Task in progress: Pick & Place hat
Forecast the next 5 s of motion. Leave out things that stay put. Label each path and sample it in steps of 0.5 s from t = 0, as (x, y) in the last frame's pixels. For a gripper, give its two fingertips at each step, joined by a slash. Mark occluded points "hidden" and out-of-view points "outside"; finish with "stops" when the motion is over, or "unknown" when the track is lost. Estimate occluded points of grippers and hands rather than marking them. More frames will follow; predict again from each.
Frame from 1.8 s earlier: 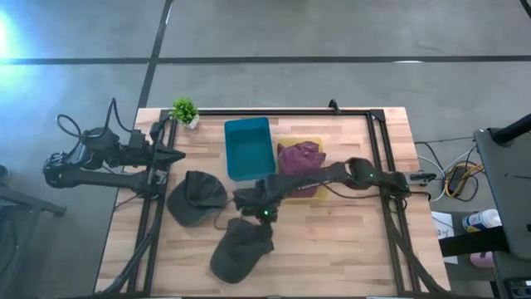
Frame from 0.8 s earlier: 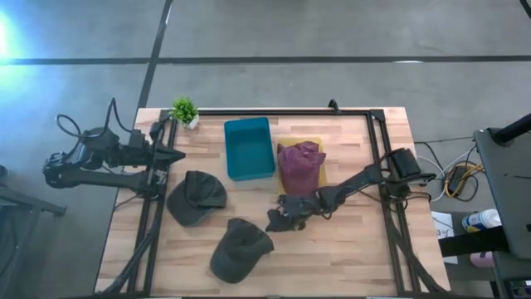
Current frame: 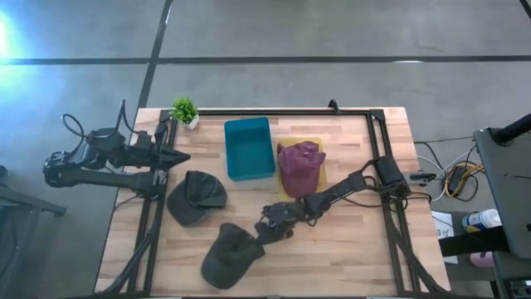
black baseball cap: (231, 257) (226, 258) (222, 258) (222, 253) (236, 220) (243, 182) (244, 152) (239, 154) (241, 151) stops
teal plastic bin: (250, 149) (250, 149) (250, 149) (250, 149) (250, 149) (250, 149) (248, 150) (241, 155) stops
right gripper: (248, 239)/(251, 243) (236, 240)/(241, 248) (231, 241)/(234, 243) (234, 237)/(237, 239) (243, 205)/(245, 206) (248, 166)/(251, 168) (250, 137)/(253, 139) (245, 144)/(248, 146) (244, 139)/(252, 145) (244, 138)/(252, 143) (246, 139)/(250, 141)

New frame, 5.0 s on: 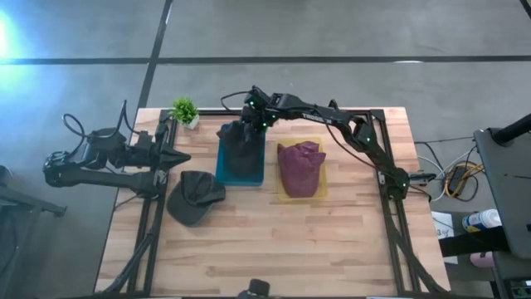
dark gray baseball cap: (196, 198) (196, 198) (196, 198) (196, 198) (196, 198) (196, 198) (195, 198) (195, 198) (215, 211) (236, 225) (256, 246)
right gripper: (246, 139)/(250, 141) (247, 140)/(251, 142) (253, 124)/(259, 129) (239, 175)/(244, 186) (213, 199)/(220, 213) (203, 198)/(210, 211) (203, 200)/(207, 208) (203, 202)/(205, 205) (223, 209)/(225, 211) (243, 218)/(245, 220) (261, 237)/(264, 238)

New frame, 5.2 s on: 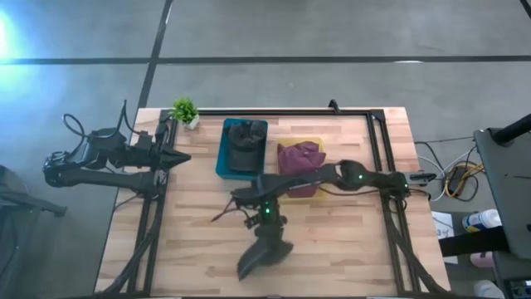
dark gray baseball cap: (264, 255) (273, 256) (273, 259) (278, 260) (278, 270) (265, 270) (249, 255) (245, 251) stops
right gripper: (269, 245)/(271, 245) (279, 247)/(282, 247) (281, 250)/(283, 250) (284, 251)/(286, 250) (283, 257)/(285, 257) (272, 251)/(274, 251) (256, 224)/(260, 230) (254, 214)/(258, 225) (265, 224)/(268, 232) (266, 234)/(268, 239) (254, 232)/(258, 236)

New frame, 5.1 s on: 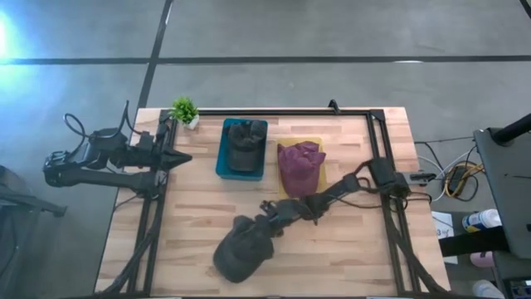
dark gray baseball cap: (243, 250) (241, 248) (239, 188) (241, 142) (244, 147) (246, 150) (246, 151) (246, 152) (246, 152) (246, 151) (247, 145)
right gripper: (252, 231)/(256, 235) (251, 232)/(253, 233) (245, 177)/(248, 179) (249, 131)/(251, 133) (253, 138)/(256, 139) (256, 142)/(258, 144) (254, 141)/(257, 142) (251, 139)/(255, 140) (252, 138)/(260, 146) (249, 144)/(254, 147) (249, 130)/(251, 132)

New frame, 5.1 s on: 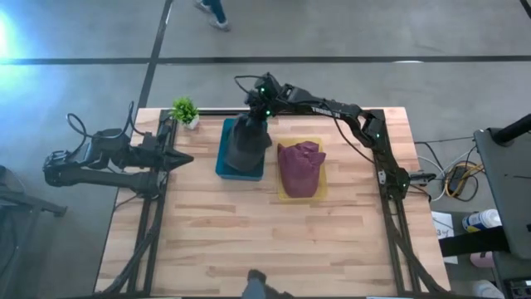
dark gray baseball cap: (247, 143) (239, 152) (238, 154) (239, 154) (239, 154) (239, 154) (241, 155) (241, 155) (246, 155) (251, 154) (256, 154)
teal plastic bin: (241, 149) (238, 152) (236, 153) (236, 154) (236, 154) (236, 154) (238, 154) (239, 154) (243, 154) (249, 153) (254, 153)
right gripper: (249, 126)/(251, 128) (240, 146)/(243, 147) (243, 144)/(246, 146) (251, 143)/(259, 152) (249, 147)/(258, 158) (247, 150)/(255, 160) (247, 146)/(255, 156) (237, 152)/(251, 164) (237, 154)/(249, 164) (239, 153)/(249, 159) (241, 151)/(248, 155)

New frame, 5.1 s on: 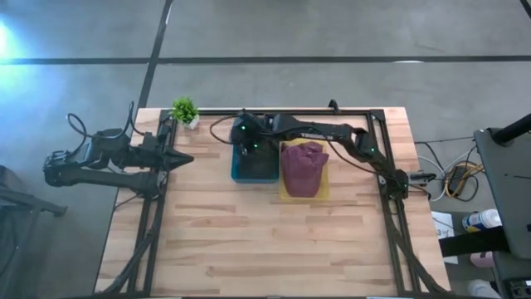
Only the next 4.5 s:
right gripper: (241, 151)/(248, 154) (238, 145)/(246, 149) (240, 149)/(249, 154) (241, 154)/(253, 158) (258, 147)/(261, 158) (307, 148)/(307, 159) (321, 153)/(321, 163) (326, 159)/(326, 169) (334, 163)/(336, 173) (336, 173)/(338, 187)

